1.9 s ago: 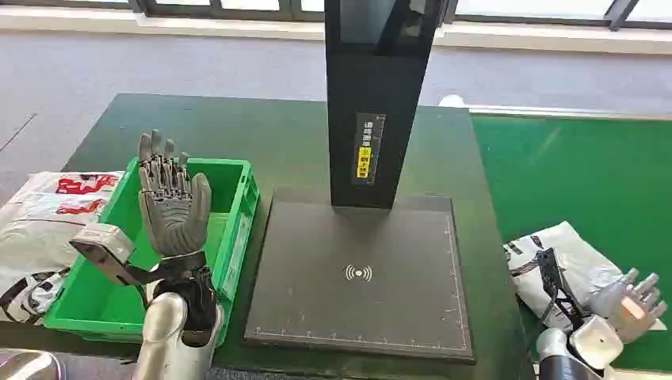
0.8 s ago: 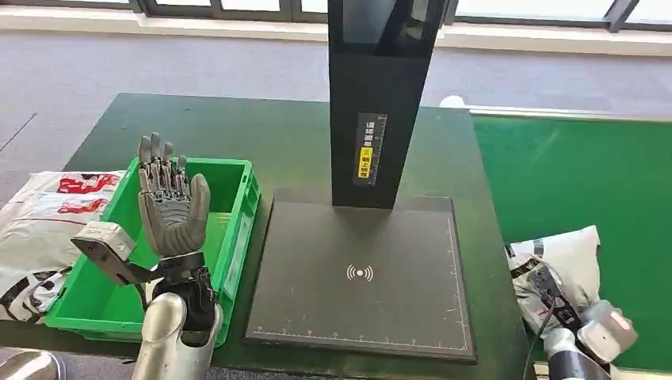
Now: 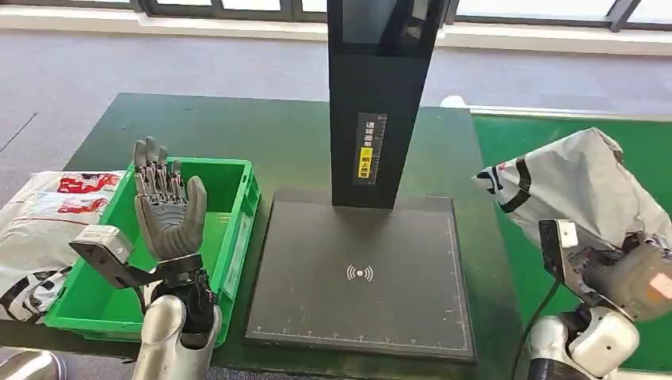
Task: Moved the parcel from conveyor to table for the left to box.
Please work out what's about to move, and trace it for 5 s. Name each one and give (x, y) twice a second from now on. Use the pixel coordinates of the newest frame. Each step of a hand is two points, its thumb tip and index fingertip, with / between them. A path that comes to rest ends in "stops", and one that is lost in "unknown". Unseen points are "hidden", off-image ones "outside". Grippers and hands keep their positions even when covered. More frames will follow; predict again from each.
white plastic parcel with black and red print: (578, 195) (521, 177) (443, 194) (412, 216) (394, 231) (386, 242) (380, 251) (380, 251) (381, 251) (386, 251) (391, 254)
white plastic parcel with red logo: hidden hidden hidden hidden hidden hidden (669, 258) (666, 275) (664, 285) (660, 290) (657, 294)
left robot hand: (195, 177)/(176, 162) (198, 180)/(180, 163) (204, 183)/(185, 164) (205, 183)/(186, 165) (206, 183)/(186, 165) (205, 182)/(185, 164) (205, 182)/(185, 164) (247, 187)/(226, 159) (367, 216)/(361, 152) (385, 255)/(392, 200) (398, 279)/(409, 237)
right robot hand: (591, 252)/(633, 237) (559, 233)/(588, 208) (502, 219)/(521, 196) (466, 225)/(480, 207) (449, 225)/(458, 203) (444, 221)/(450, 189) (440, 218)/(444, 176) (512, 208)/(527, 157) (535, 198)/(607, 156) (530, 201)/(605, 162) (527, 204)/(605, 168)

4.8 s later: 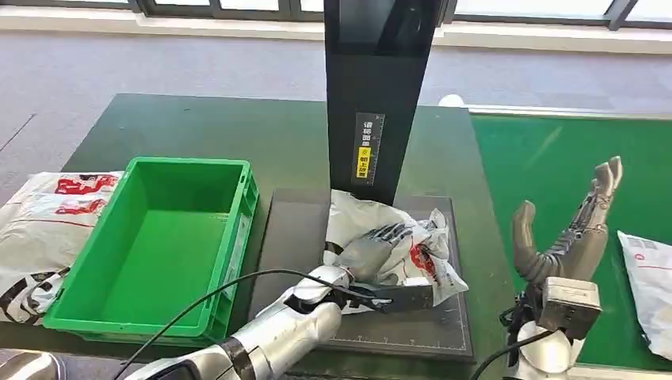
white plastic parcel with black and red print: (390, 251) (393, 258) (390, 260) (359, 210) (277, 166) (171, 148) (149, 158) (167, 170) (185, 181) (206, 200) (205, 204)
white plastic parcel with red logo: (658, 293) (654, 296) (650, 298) (645, 300) (636, 301) (625, 300) (615, 300) (607, 301) (600, 301) (591, 301) (583, 301)
left robot hand: (396, 279)/(411, 230) (401, 278)/(406, 249) (398, 278)/(404, 253) (368, 233)/(363, 201) (295, 186)/(268, 157) (203, 161)/(155, 140) (183, 171)/(132, 155) (179, 166)/(127, 151) (174, 162)/(121, 146) (180, 169)/(126, 149) (166, 166)/(106, 148)
right robot hand: (526, 203)/(604, 165) (529, 206)/(607, 172) (530, 210)/(608, 177) (530, 214)/(609, 180) (531, 219)/(612, 184) (533, 226)/(614, 189) (527, 228)/(606, 189) (523, 226)/(599, 187) (519, 224)/(591, 185) (518, 222)/(588, 183) (518, 218)/(586, 180)

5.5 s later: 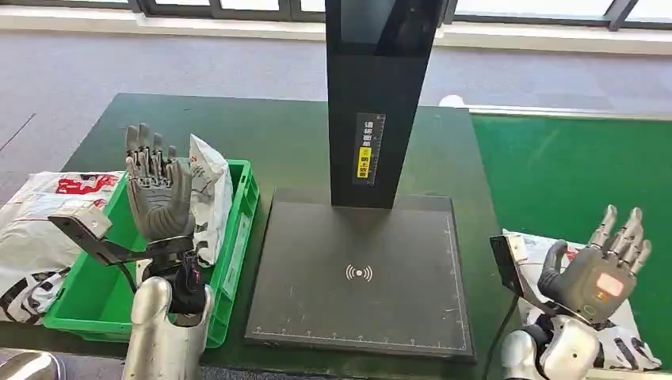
white plastic parcel with red logo: (574, 301) (570, 301) (570, 301) (575, 299) (591, 284) (608, 270) (582, 239) (515, 214) (361, 230) (352, 235) (354, 234)
white plastic parcel with red logo: hidden hidden hidden hidden hidden hidden hidden (661, 251) (659, 256) (656, 264) (653, 270)
left robot hand: (182, 162)/(172, 147) (193, 164)/(193, 147) (190, 165)/(190, 148) (189, 166)/(188, 151) (191, 169)/(190, 154) (192, 172)/(191, 157) (198, 171)/(194, 157) (207, 169)/(200, 155) (215, 164)/(209, 150) stops
right robot hand: (561, 242)/(611, 207) (569, 283)/(617, 257) (552, 290)/(588, 267) (547, 294)/(571, 276) (564, 287)/(592, 274) (581, 281)/(613, 273) (562, 260)/(589, 248) (509, 241)/(528, 222) (383, 240)/(394, 221) (379, 239)/(394, 210) (379, 236)/(399, 194)

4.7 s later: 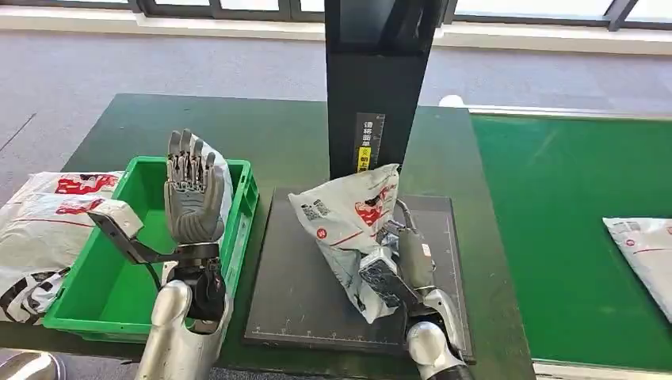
white plastic parcel with red logo: (352, 235) (355, 233) (361, 237) (360, 260) (360, 267) (361, 268) (362, 268) (365, 268) (373, 272) (365, 262) (319, 219)
white plastic parcel with red logo: (655, 267) (651, 273) (647, 276) (640, 276) (633, 275) (623, 274) (615, 274) (606, 274) (598, 274) (590, 274) (581, 273)
left robot hand: (216, 168)/(211, 153) (217, 170)/(211, 156) (218, 171)/(212, 157) (219, 170)/(213, 157) (237, 174)/(219, 154) (304, 209)/(280, 154) (345, 249)/(345, 194) (357, 271)/(371, 223) (367, 277)/(375, 244) (363, 264)/(364, 232) (311, 230)/(295, 199)
right robot hand: (380, 237)/(398, 200) (378, 235)/(399, 189) (375, 232)/(390, 189) (375, 228)/(381, 193) (405, 223)/(432, 175) (470, 218)/(542, 182) (517, 212)/(601, 187) (527, 214)/(609, 190) (532, 211)/(616, 189) (526, 216)/(605, 190) (517, 220)/(593, 192)

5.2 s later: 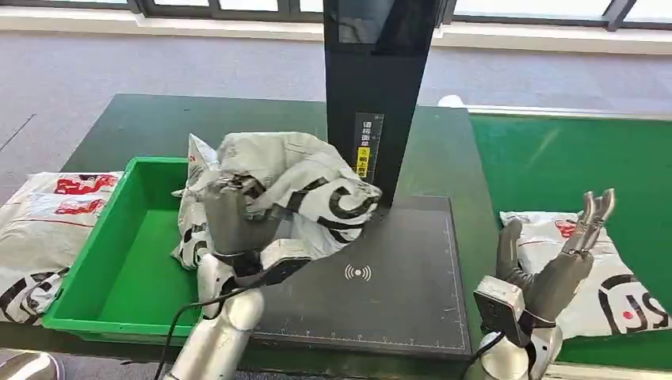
white plastic parcel with red logo: (292, 194) (105, 173) (114, 192) (153, 202) (165, 202) (168, 208) (155, 224) stops
white plastic parcel with red logo: (578, 273) (569, 273) (563, 272) stops
left robot hand: (279, 212)/(253, 182) (110, 203)/(37, 195) (112, 205)/(53, 202) (149, 205)/(106, 194) (160, 202)/(120, 187) (153, 195)/(97, 168) (152, 194)/(90, 165) (96, 179)/(66, 168) (151, 179)/(165, 150) (178, 181)/(194, 147) (193, 183)/(203, 149)
right robot hand: (514, 220)/(589, 193) (508, 225)/(579, 197) (519, 229)/(594, 203) (527, 231)/(607, 208) (528, 229)/(608, 206) (526, 225)/(605, 202) (526, 222)/(604, 198) (521, 215)/(596, 189) (550, 225)/(605, 195) (550, 248)/(591, 221) (543, 273)/(572, 251)

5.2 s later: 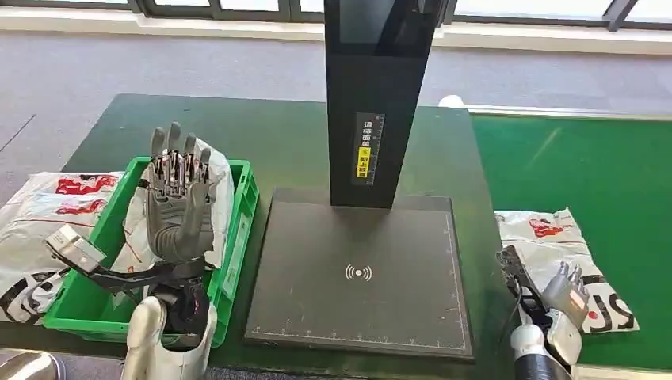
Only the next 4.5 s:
white plastic parcel with red logo: (559, 272) (557, 273) (554, 275) (552, 263) (550, 262) (550, 262) (550, 262) (550, 262) (548, 263) (541, 263)
right robot hand: (540, 283)/(564, 263) (537, 290)/(558, 278) (534, 291)/(550, 283) (544, 273)/(562, 262) (584, 240)/(608, 242) (563, 236)/(608, 218) (559, 235)/(599, 223) (553, 254)/(585, 241) (546, 273)/(569, 261) (534, 273)/(554, 263)

